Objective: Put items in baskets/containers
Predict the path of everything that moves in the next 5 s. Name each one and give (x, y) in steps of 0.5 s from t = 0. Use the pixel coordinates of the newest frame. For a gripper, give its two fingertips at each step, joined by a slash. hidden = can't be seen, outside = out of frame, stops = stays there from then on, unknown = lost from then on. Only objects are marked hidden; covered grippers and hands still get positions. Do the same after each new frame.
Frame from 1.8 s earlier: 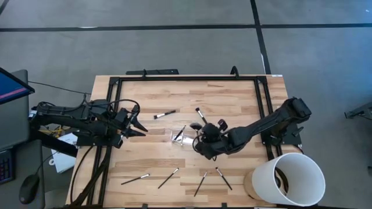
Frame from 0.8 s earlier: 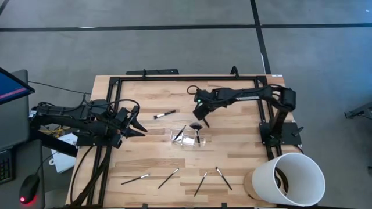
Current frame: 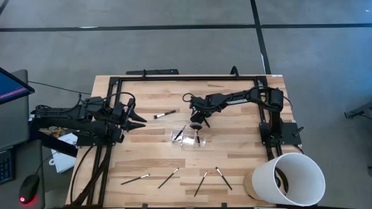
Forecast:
black makeup brush with rounded head: (203, 118) (208, 117) (213, 109) (199, 119) (187, 127) (185, 131) (186, 132) (186, 133) stops
robot's right gripper: (200, 117)/(204, 114) (206, 115)/(207, 114) (210, 107)/(211, 106) (192, 114)/(194, 113) (182, 126)/(183, 125) (182, 128)/(183, 127) (183, 131)/(185, 129) (184, 132)/(185, 131) (184, 133)/(186, 131) (184, 133)/(187, 130) (201, 120)/(203, 117)

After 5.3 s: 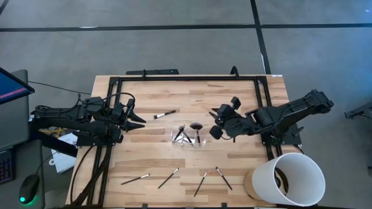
robot's left gripper: (146, 122)/(145, 126) (146, 122)/(145, 125) (146, 122)/(145, 125) (146, 122)/(145, 125) (149, 116)/(149, 119) (155, 122)/(155, 125) (144, 148)/(143, 150) (135, 160)/(135, 163) (133, 163)/(133, 166) (129, 167)/(130, 170) (127, 168)/(127, 171)

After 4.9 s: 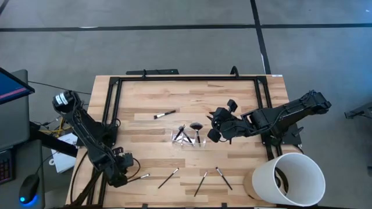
thin black and silver makeup brush: (135, 179) (135, 179) (135, 179) (135, 179) (135, 178) (135, 178) (132, 177) (139, 173) (149, 167) (159, 162) (168, 165)
robot's left gripper: (127, 169)/(127, 172) (127, 170)/(127, 173) (129, 173)/(129, 176) (134, 181)/(134, 184) (134, 178)/(134, 181) (134, 177)/(134, 178) (135, 176)/(135, 176) (140, 174)/(139, 174) (148, 166)/(148, 166) (162, 161)/(162, 161) (171, 164)/(171, 165)

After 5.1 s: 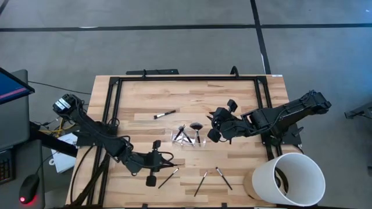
thin black and silver makeup brush: (170, 166) (172, 165) (171, 167) (168, 169) (166, 171) (167, 170) (172, 162) (175, 154) (175, 145) (175, 136) (174, 139)
robot's left gripper: (173, 166)/(173, 166) (175, 164)/(175, 164) (174, 166)/(174, 166) (171, 169)/(171, 169) (170, 171)/(170, 171) (171, 169)/(171, 170) (176, 161)/(175, 162) (176, 155)/(176, 155) (177, 140)/(177, 141) (176, 137)/(176, 137) (175, 140)/(175, 141)

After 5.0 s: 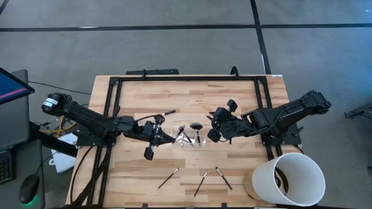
thin black and silver makeup brush: (174, 139) (170, 127) (174, 131) (176, 132) stops
robot's left gripper: (175, 140)/(175, 141) (170, 129)/(170, 129) (175, 130)/(175, 131) stops
robot's right gripper: (207, 116)/(209, 113) (207, 116)/(209, 113) (207, 116)/(209, 113) (207, 116)/(209, 113) (207, 116)/(209, 113) (203, 115)/(205, 112) (198, 111)/(200, 108) (191, 118)/(193, 115) stops

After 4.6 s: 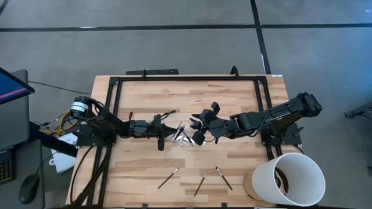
robot's left gripper: (177, 131)/(177, 131) (177, 131)/(177, 132) (177, 131)/(177, 132) (176, 131)/(176, 132) (176, 130)/(176, 132) (176, 129)/(176, 131) (171, 128)/(171, 131) (164, 121)/(165, 124) (160, 115)/(161, 117) (163, 114)/(164, 116) (160, 118)/(161, 120)
robot's right gripper: (190, 118)/(192, 116) (190, 118)/(192, 116) (190, 118)/(192, 116) (190, 119)/(191, 116) (190, 119)/(191, 116) (188, 126)/(190, 123) (187, 124)/(189, 122) (187, 124)/(189, 121) (187, 124)/(189, 121) (187, 115)/(188, 113) (194, 128)/(196, 125)

